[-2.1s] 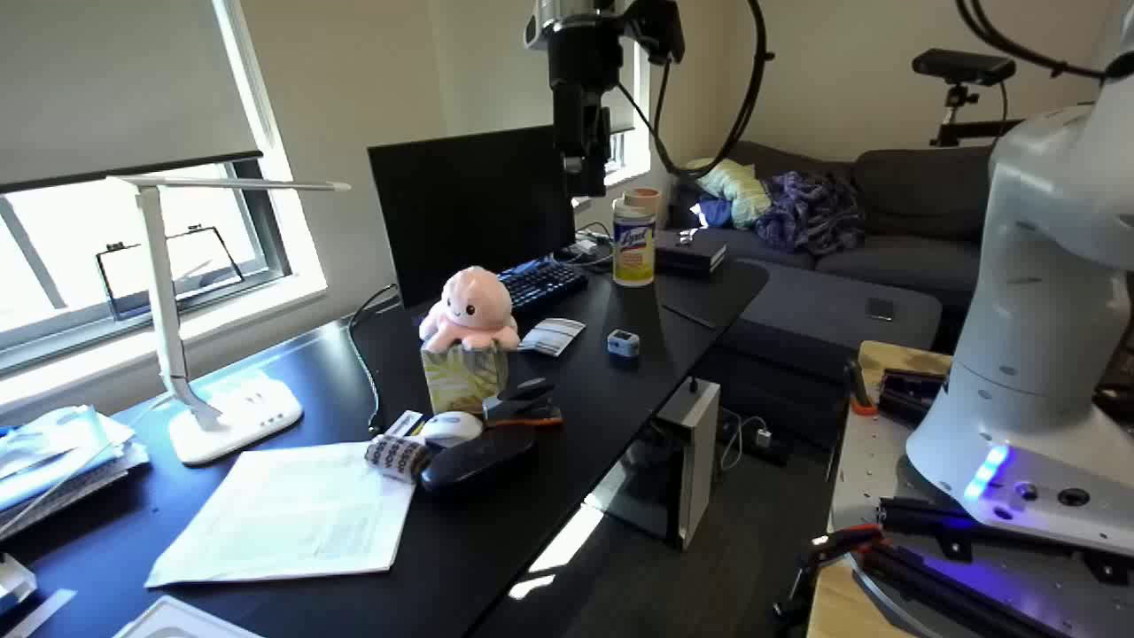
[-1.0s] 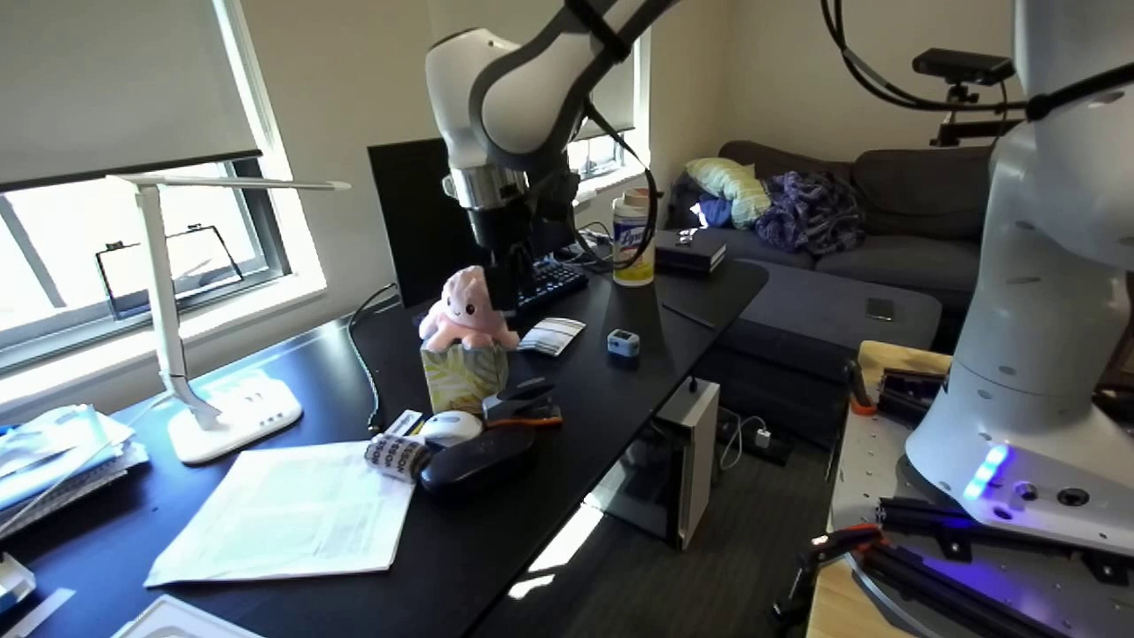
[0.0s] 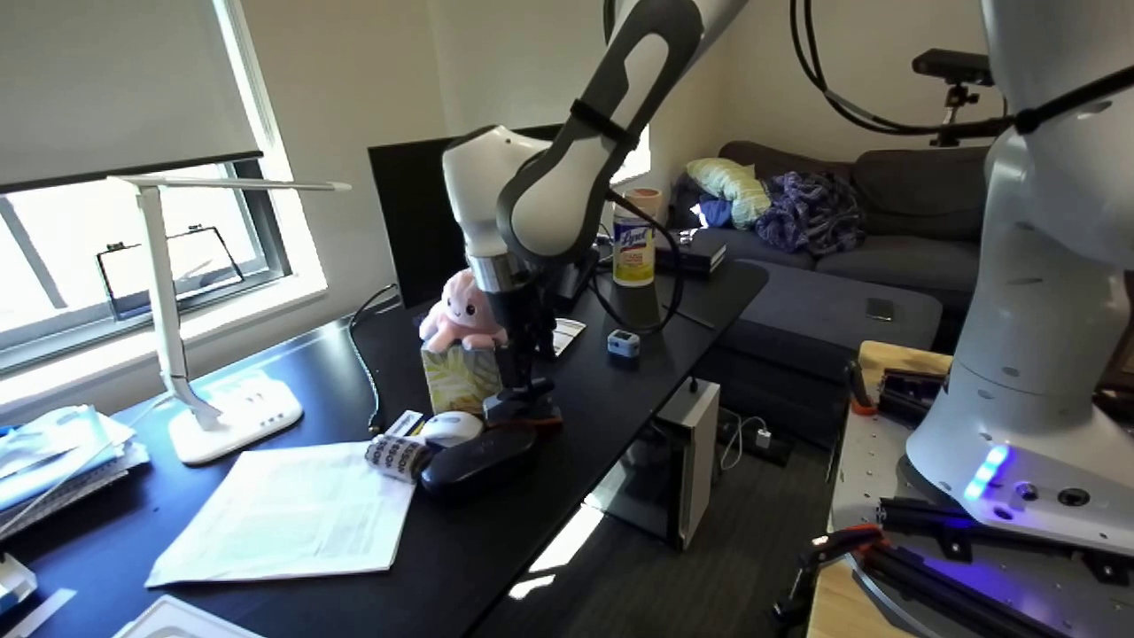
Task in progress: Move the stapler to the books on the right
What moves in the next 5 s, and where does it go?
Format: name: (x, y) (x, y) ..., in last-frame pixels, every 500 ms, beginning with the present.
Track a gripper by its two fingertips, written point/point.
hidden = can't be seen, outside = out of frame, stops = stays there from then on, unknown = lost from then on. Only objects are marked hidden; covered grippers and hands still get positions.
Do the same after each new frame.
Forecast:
grey and orange stapler: (523, 406) (523, 406) (523, 406) (529, 395) (536, 384) (576, 350) (638, 285) (659, 255) (677, 255) (702, 256) (699, 254)
gripper: (550, 362)/(529, 399) (547, 361)/(533, 396) (534, 374)/(525, 406) (538, 391)/(532, 411) (544, 380)/(539, 391) (588, 342)/(578, 349) (655, 270)/(643, 273) (680, 244)/(665, 245) (686, 240)/(670, 238) (732, 261)/(715, 257) (705, 253)/(692, 246)

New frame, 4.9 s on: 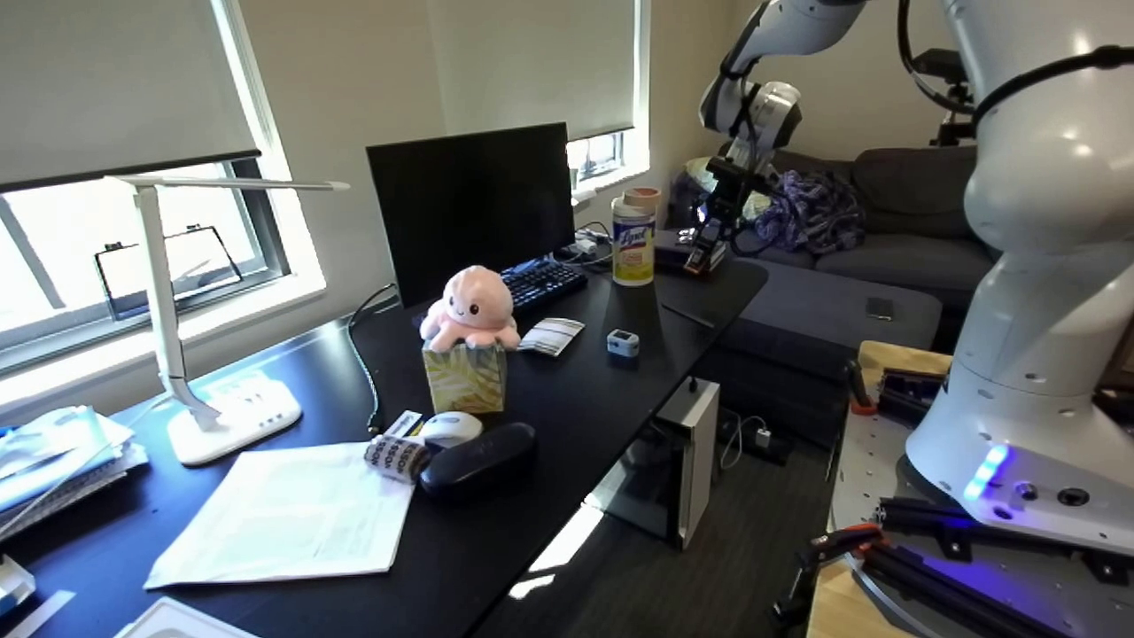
grey and orange stapler: (700, 255) (692, 245) (711, 220) (704, 228) (695, 234) stops
gripper: (709, 255)/(695, 248) (699, 246)/(688, 239) (718, 219)/(710, 211) (713, 227)/(704, 219) (700, 236)/(689, 229) (718, 238)/(706, 233) (712, 235)/(700, 230) (714, 239)/(700, 233) (723, 233)/(695, 220) (711, 215)/(684, 197) (703, 188)/(678, 165)

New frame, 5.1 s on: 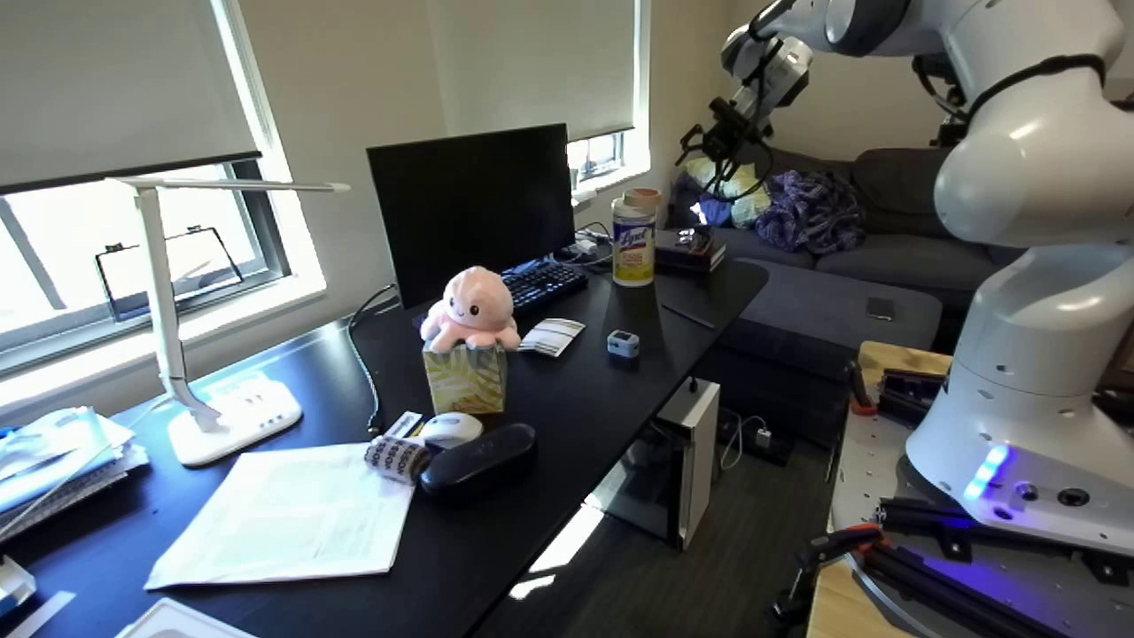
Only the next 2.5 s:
gripper: (704, 189)/(678, 167) (707, 220)/(675, 202) (702, 259)/(665, 245) (693, 295)/(656, 288) (634, 302)/(597, 290) (629, 278)/(590, 280)

